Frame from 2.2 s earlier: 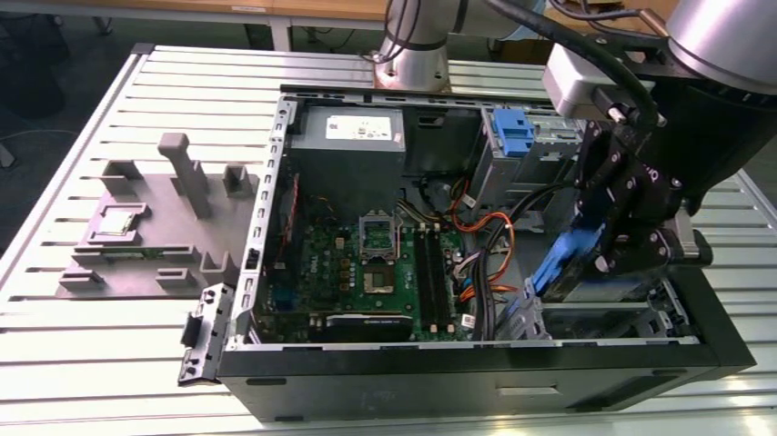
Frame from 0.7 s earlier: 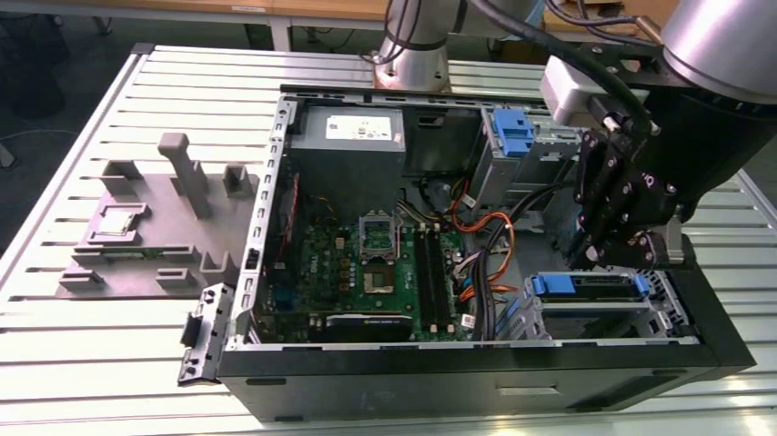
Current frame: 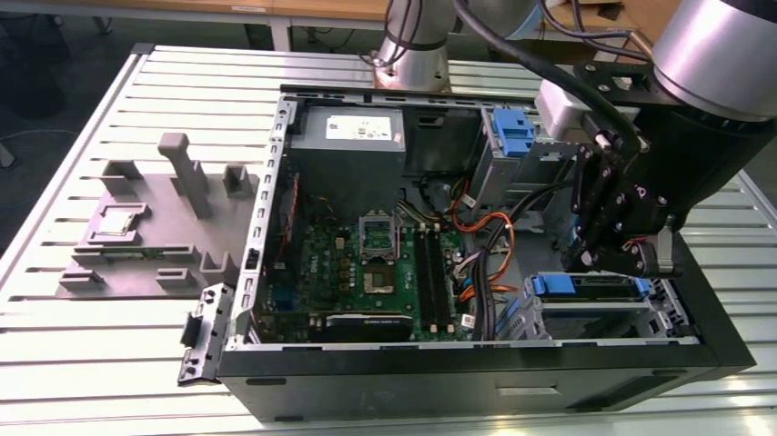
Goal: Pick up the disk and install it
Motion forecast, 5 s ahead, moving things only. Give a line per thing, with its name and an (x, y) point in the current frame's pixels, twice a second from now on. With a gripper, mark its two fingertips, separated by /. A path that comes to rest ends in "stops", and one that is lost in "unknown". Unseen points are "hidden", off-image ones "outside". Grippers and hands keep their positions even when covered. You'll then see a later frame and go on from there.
black robot gripper: (562, 264)/(568, 270) (562, 264)/(568, 270) (562, 264)/(568, 270) (565, 264)/(571, 270) (569, 264)/(575, 270) (571, 263)/(577, 269) (573, 262)/(580, 268) stops

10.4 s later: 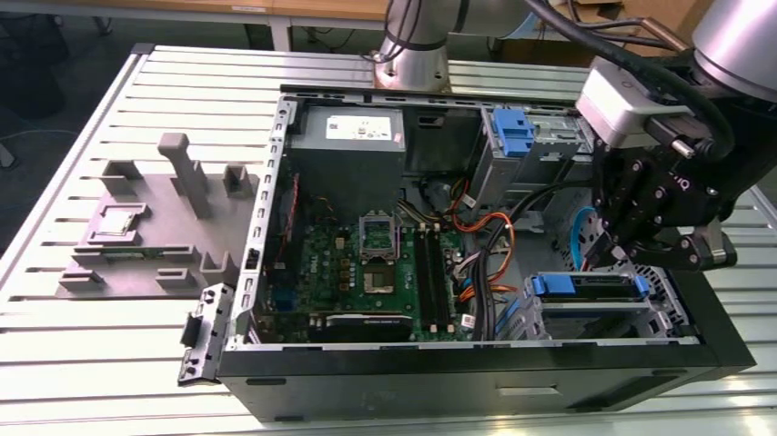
black robot gripper: (588, 259)/(594, 265) (589, 258)/(595, 264) (590, 258)/(596, 264) (591, 258)/(597, 264) (600, 257)/(606, 263) (609, 256)/(616, 262) (618, 254)/(624, 260) (624, 251)/(630, 258) (628, 249)/(634, 255) stops

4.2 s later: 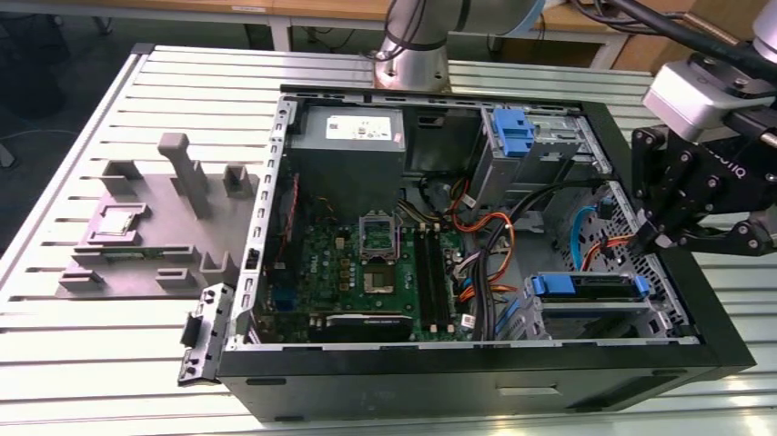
black robot gripper: (630, 248)/(636, 254) (631, 249)/(637, 255) (632, 249)/(638, 255) (632, 247)/(638, 253) (633, 246)/(639, 252) (633, 246)/(639, 252) (637, 246)/(643, 252) (641, 245)/(647, 251) (641, 243)/(647, 248) stops

